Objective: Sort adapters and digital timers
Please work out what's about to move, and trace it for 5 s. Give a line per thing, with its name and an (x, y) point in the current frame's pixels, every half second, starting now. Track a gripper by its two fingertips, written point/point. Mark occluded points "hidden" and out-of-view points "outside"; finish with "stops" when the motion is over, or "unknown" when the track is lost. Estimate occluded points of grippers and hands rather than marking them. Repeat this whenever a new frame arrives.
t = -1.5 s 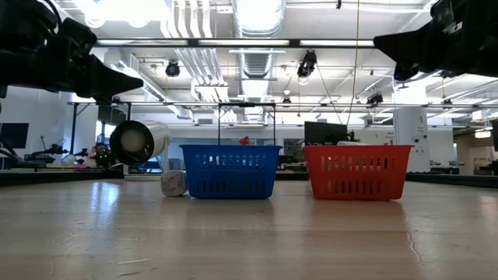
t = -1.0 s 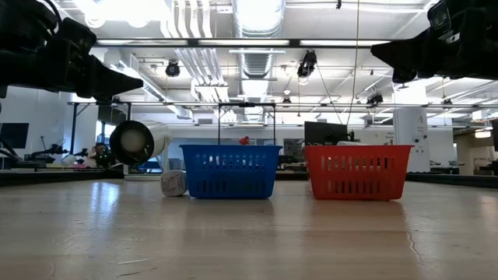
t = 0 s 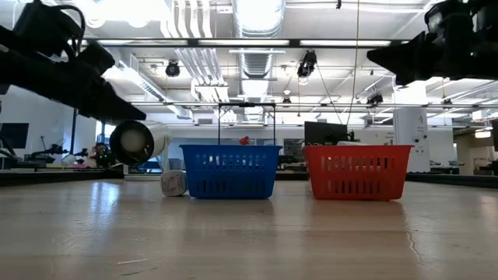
white and blue digital timer: (174, 183) (174, 183) (175, 183) (174, 175) (166, 137) (158, 99) (152, 66) (157, 51) (161, 37) (205, 27) (307, 42)
robot's left gripper: (145, 118)/(145, 118) (158, 140)/(158, 140) (175, 166)/(166, 164) (186, 190)/(171, 199) (188, 189)/(176, 196) (184, 153)/(168, 154) (157, 69)/(137, 54) (132, 83)/(110, 71) (143, 72)/(126, 57) (212, 24)/(204, 7) (312, 45)/(309, 29)
robot's right gripper: (367, 54)/(367, 54) (366, 59)/(366, 59) (362, 48)/(362, 48) (361, 53)/(361, 53) (361, 57)/(361, 57) (361, 59)/(361, 59) (361, 63)/(361, 63) (361, 62)/(361, 62) (360, 61)/(360, 61) (360, 60)/(360, 60) (359, 65)/(359, 65)

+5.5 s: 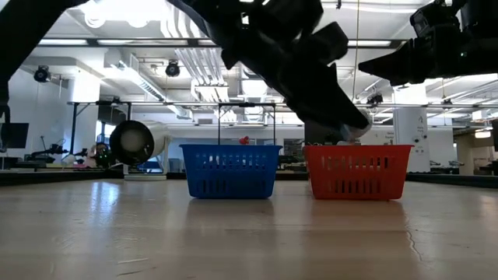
white and blue digital timer: (356, 124) (358, 129) (374, 139) (391, 149) stops
robot's left gripper: (360, 130)/(364, 124) (361, 130)/(366, 120) (314, 26)/outside (174, 40)/(168, 32) (144, 65)/(144, 65) (144, 71)/(143, 70) (144, 71)/(143, 71) (144, 71)/(143, 71) (147, 58)/(146, 57) (147, 65)/(147, 64) (148, 31)/(147, 31)
robot's right gripper: (358, 67)/(358, 67) (358, 67)/(358, 67) (358, 68)/(358, 68) (358, 69)/(358, 69) (356, 72)/(356, 72) (352, 76)/(352, 76) (350, 82)/(350, 82) (350, 80)/(350, 80) (350, 79)/(350, 79) (352, 70)/(352, 70) (351, 70)/(351, 70)

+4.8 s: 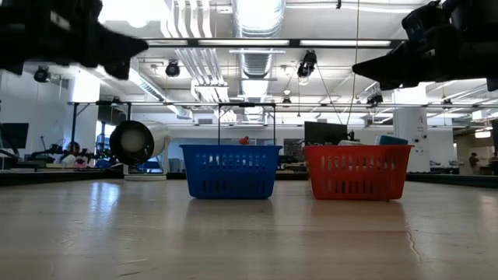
robot's left gripper: (145, 49)/(145, 49) (120, 46)/(120, 46) outside outside outside outside outside outside outside (102, 36)/(94, 25) (101, 72)/(94, 64)
robot's right gripper: (352, 69)/(352, 69) (351, 70)/(351, 70) (351, 76)/(351, 76) (350, 73)/(350, 73) (350, 62)/(350, 62) (349, 60)/(349, 60) (349, 59)/(349, 59) (349, 60)/(349, 60) (350, 64)/(350, 64) (350, 65)/(350, 65) (350, 69)/(350, 69)

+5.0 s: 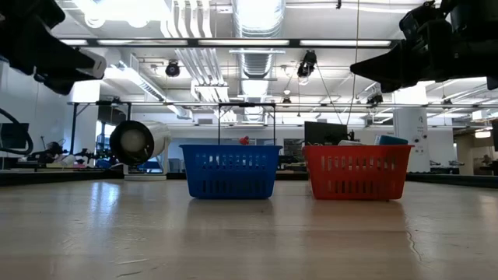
white power adapter: (89, 64) (145, 48) (211, 48) (318, 107) (342, 143) (343, 149) stops
robot's left gripper: (101, 72)/(94, 64) (117, 44)/(112, 34) (223, 51)/(222, 44) (326, 119)/(327, 117) (347, 148)/(350, 146) (323, 49)/(317, 34) (199, 26)/(197, 21) (133, 36)/(132, 36) (132, 68)/(132, 68) (132, 75)/(132, 74) (130, 76)/(129, 76)
robot's right gripper: (350, 69)/(350, 69) (350, 70)/(350, 70) (350, 70)/(350, 70) (351, 76)/(351, 76) (351, 77)/(351, 77) (351, 77)/(351, 77) (350, 66)/(350, 66) (363, 51)/(363, 51) (366, 64)/(366, 64) (366, 66)/(366, 66) (382, 54)/(382, 54)

